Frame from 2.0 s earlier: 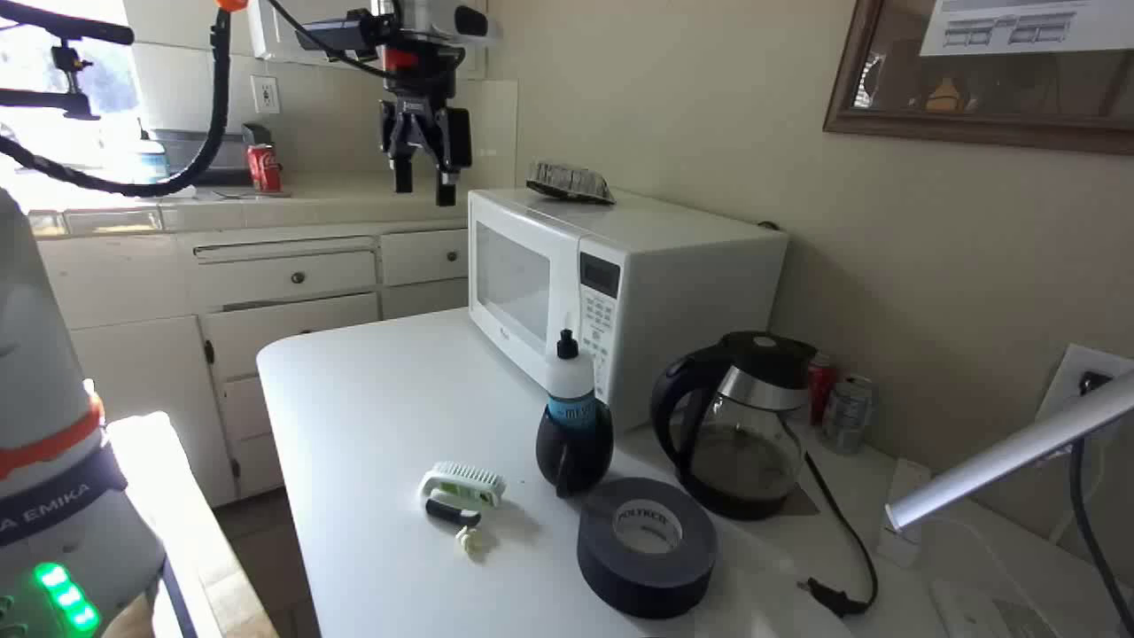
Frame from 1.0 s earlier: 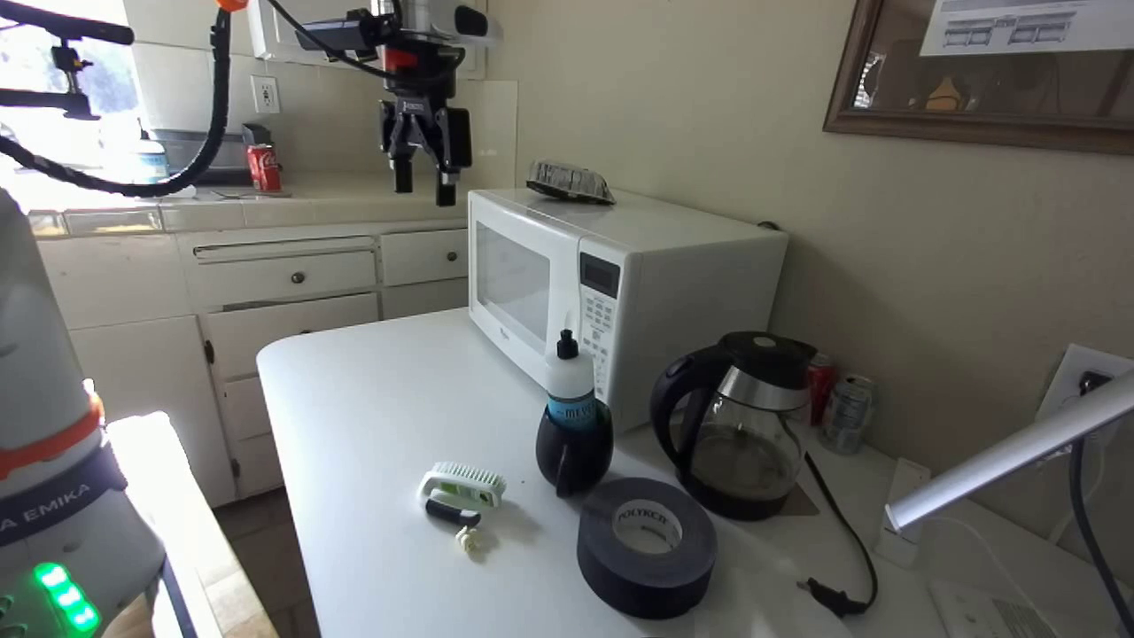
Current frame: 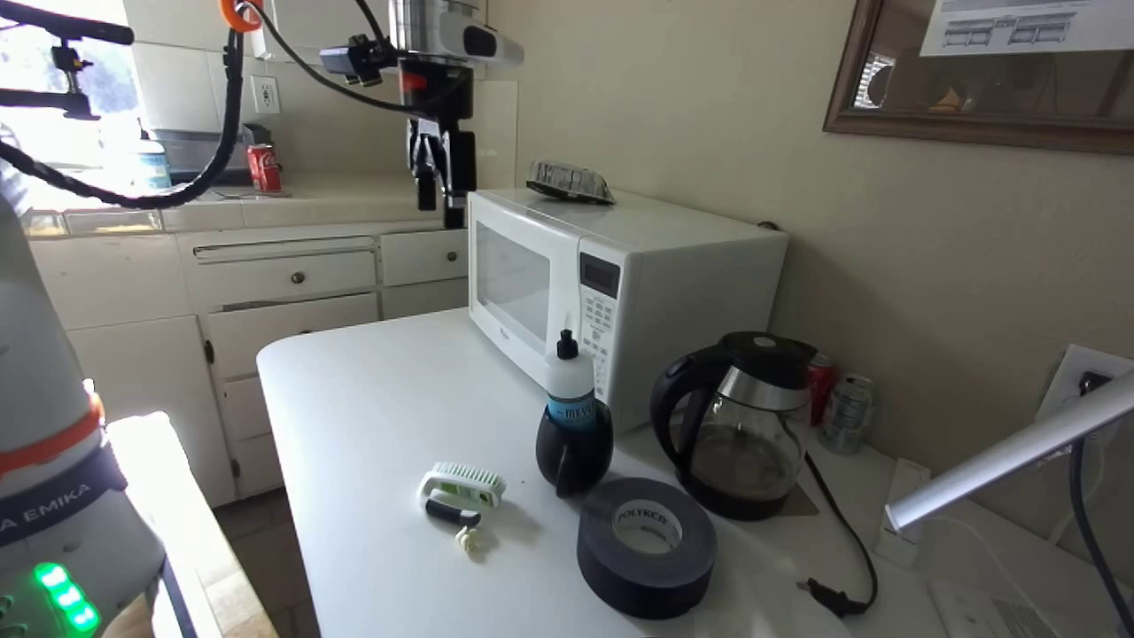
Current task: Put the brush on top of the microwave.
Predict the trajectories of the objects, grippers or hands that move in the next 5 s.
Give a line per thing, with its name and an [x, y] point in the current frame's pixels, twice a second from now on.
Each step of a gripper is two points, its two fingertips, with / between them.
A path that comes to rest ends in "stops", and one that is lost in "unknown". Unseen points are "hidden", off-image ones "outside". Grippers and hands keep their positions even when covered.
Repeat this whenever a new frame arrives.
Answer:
gripper: [456, 229]/[429, 212] [468, 279]/[458, 254] [464, 327]/[469, 293] [464, 332]/[469, 297] [463, 377]/[474, 332] [473, 433]/[487, 383] [460, 454]/[473, 404] [466, 464]/[482, 413] [460, 495]/[481, 442] [472, 497]/[489, 449] [477, 504]/[489, 469]

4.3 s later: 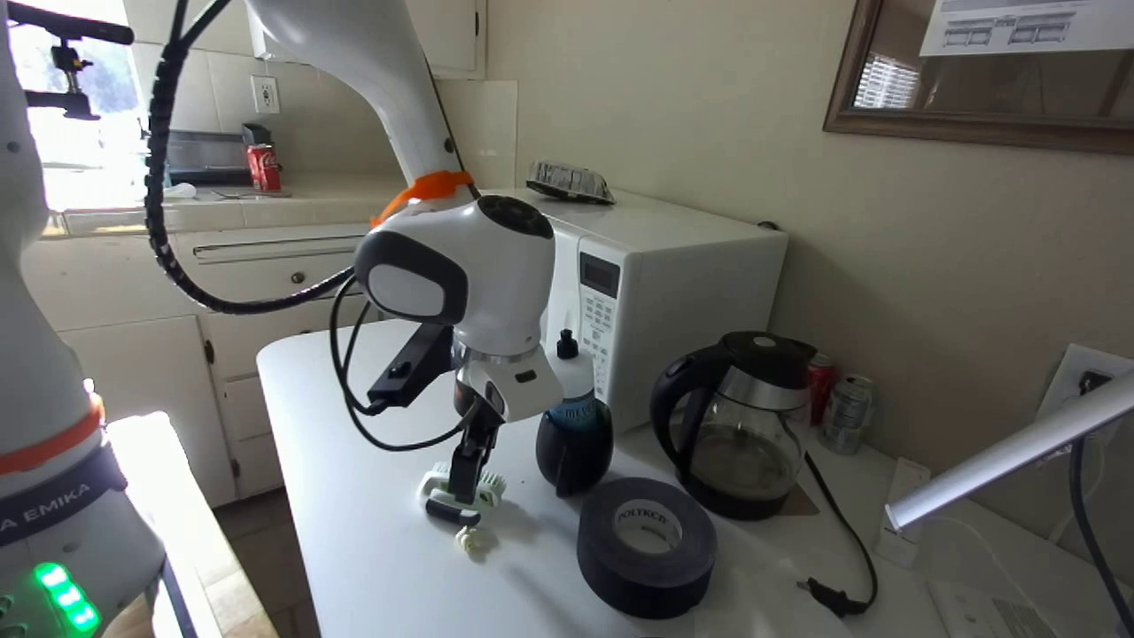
white and green scrub brush: [461, 493] [453, 481] [445, 470] [439, 455] [452, 388] [419, 312] [463, 259] [507, 206] [554, 177] [604, 185] [634, 198]
gripper: [466, 498]/[485, 447] [475, 501]/[490, 456] [481, 498]/[487, 478] [461, 461]/[462, 445] [479, 394]/[473, 383] [445, 321]/[439, 312] [464, 285]/[458, 276] [522, 204]/[517, 194] [583, 158]/[579, 147] [639, 172]/[637, 161] [661, 202]/[662, 191]

